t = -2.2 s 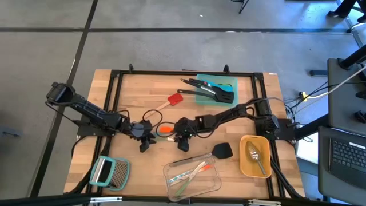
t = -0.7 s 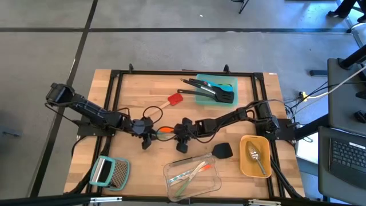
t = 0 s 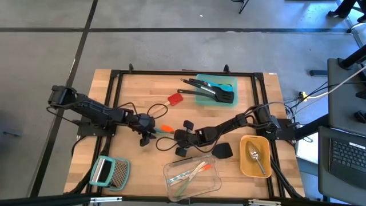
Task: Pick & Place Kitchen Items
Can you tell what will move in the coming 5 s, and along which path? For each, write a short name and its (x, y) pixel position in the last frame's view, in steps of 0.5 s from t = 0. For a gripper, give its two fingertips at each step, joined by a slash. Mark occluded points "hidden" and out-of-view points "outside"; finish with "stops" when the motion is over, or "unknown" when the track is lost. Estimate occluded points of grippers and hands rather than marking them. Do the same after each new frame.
robot's left gripper: (156, 133)/(156, 138) (161, 132)/(161, 137) (160, 134)/(160, 139) (159, 137)/(158, 140) (158, 139)/(158, 140) (159, 139)/(159, 140) (159, 135)/(159, 136) (160, 135)/(160, 138) (159, 137)/(159, 139) (159, 140)/(159, 140) (159, 140)/(159, 141)
robot's right gripper: (177, 141)/(178, 139) (177, 140)/(178, 138) (177, 140)/(178, 138) (177, 139)/(178, 137) (176, 138)/(178, 134) (177, 141)/(178, 136) (176, 143)/(177, 139) (176, 144)/(176, 143) (175, 144)/(175, 144) (173, 146)/(175, 141) (179, 140)/(180, 130)

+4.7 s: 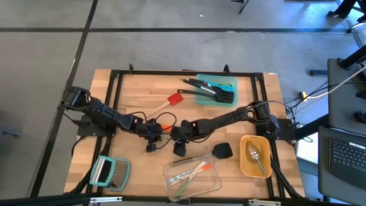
green-handled knife: (173, 138) (173, 141) (179, 144) (189, 159) (187, 166) (184, 166) (182, 164) stops
clear plastic container: (192, 177) (192, 177) (192, 177) (192, 177) (192, 177) (189, 175) (186, 171) stops
robot's left gripper: (159, 140)/(159, 141) (161, 141)/(161, 142) (167, 145)/(167, 146) (186, 160)/(186, 161) (186, 173)/(186, 174) (173, 163)/(174, 164) (181, 165)/(184, 170) (175, 139)/(177, 144) (167, 126)/(170, 131) (168, 127)/(169, 131) (175, 126)/(176, 130)
robot's right gripper: (174, 146)/(176, 137) (179, 133)/(181, 122) (197, 115)/(201, 104) (216, 113)/(221, 102) (223, 124)/(227, 112) (220, 130)/(223, 117) (220, 131)/(223, 118) (220, 130)/(223, 118) (216, 120)/(221, 109) (207, 114)/(215, 105) (205, 119)/(210, 113)

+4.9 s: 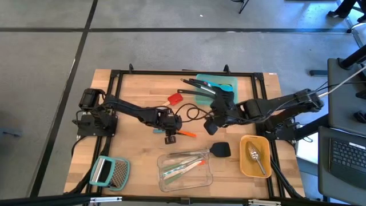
orange silicone spatula: (178, 131) (178, 131) (178, 131) (178, 131) (178, 130) (177, 130) (177, 130) (177, 130) (177, 130) (177, 130) (177, 124)
robot's left gripper: (175, 126)/(176, 130) (180, 128)/(180, 132) (181, 127)/(180, 132) (180, 131)/(179, 137) (179, 132)/(179, 132) (180, 131)/(180, 132) (180, 128)/(180, 128) (179, 127)/(179, 127) (169, 130)/(170, 135) (162, 125)/(163, 130) (162, 118)/(164, 122)
robot's right gripper: (205, 118)/(211, 111) (206, 115)/(208, 112) (207, 117)/(207, 114) (207, 117)/(207, 114) (207, 117)/(207, 114) (206, 127)/(207, 123) (200, 127)/(202, 124) (193, 133)/(194, 127) (188, 133)/(190, 124) (190, 133)/(191, 125) (191, 132)/(192, 131)

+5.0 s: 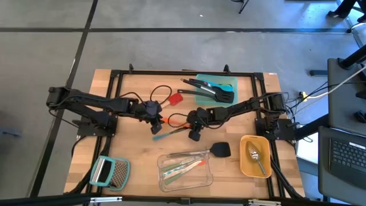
orange silicone spatula: (177, 124) (177, 130) (177, 130) (177, 130) (177, 129) (177, 125) (179, 116) (184, 97) (180, 78) (179, 81) (178, 84)
robot's left gripper: (162, 118)/(164, 122) (163, 118)/(164, 123) (170, 125)/(170, 133) (169, 128)/(169, 133) (167, 129)/(167, 130) (167, 126)/(168, 127) (169, 122)/(169, 122) (180, 107)/(180, 108) (177, 90)/(177, 90) (173, 96)/(172, 96) (175, 101)/(175, 101)
robot's right gripper: (191, 132)/(192, 131) (192, 139)/(192, 139) (192, 138)/(192, 138) (191, 137)/(191, 137) (190, 134)/(191, 131) (189, 127)/(192, 119) (189, 115)/(191, 106) (204, 87)/(206, 76) (194, 87)/(197, 80) (199, 73)/(199, 67) (183, 78)/(182, 73)

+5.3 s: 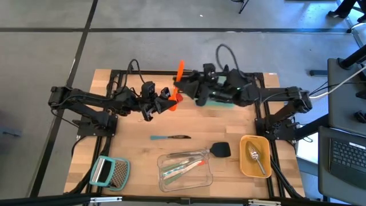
orange silicone spatula: (177, 86) (177, 87) (177, 87) (187, 91) (203, 91) (220, 84) (222, 76) (220, 76) (218, 80) stops
robot's left gripper: (177, 102)/(177, 102) (177, 99)/(177, 100) (178, 99)/(177, 99) (179, 95)/(176, 98) (180, 95)/(178, 98) (182, 95)/(180, 98) (182, 88)/(181, 90) (181, 86)/(181, 88) stops
robot's right gripper: (174, 81)/(174, 76) (170, 80)/(171, 77) (171, 80)/(171, 80) (175, 88)/(176, 88) (199, 89)/(200, 88) (215, 84)/(216, 84) (216, 74)/(217, 74) (217, 76)/(217, 75) (211, 83)/(211, 82) stops

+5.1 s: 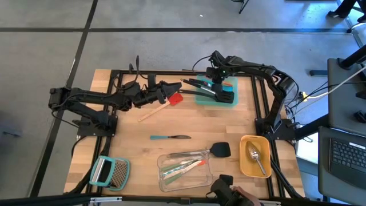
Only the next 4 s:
robot's left gripper: (181, 84)/(182, 85) (181, 83)/(181, 84) (181, 82)/(181, 84) (181, 80)/(181, 82) (182, 85)/(182, 86) (182, 99)/(180, 101) (181, 111)/(178, 114) (179, 119)/(176, 121) (177, 128)/(175, 130)
robot's right gripper: (213, 82)/(213, 81) (213, 81)/(214, 78) (215, 79)/(217, 73) (209, 70)/(212, 63) (204, 89)/(206, 83) (204, 114)/(204, 108) (201, 129)/(201, 122) (213, 128)/(214, 119) (216, 145)/(217, 137)

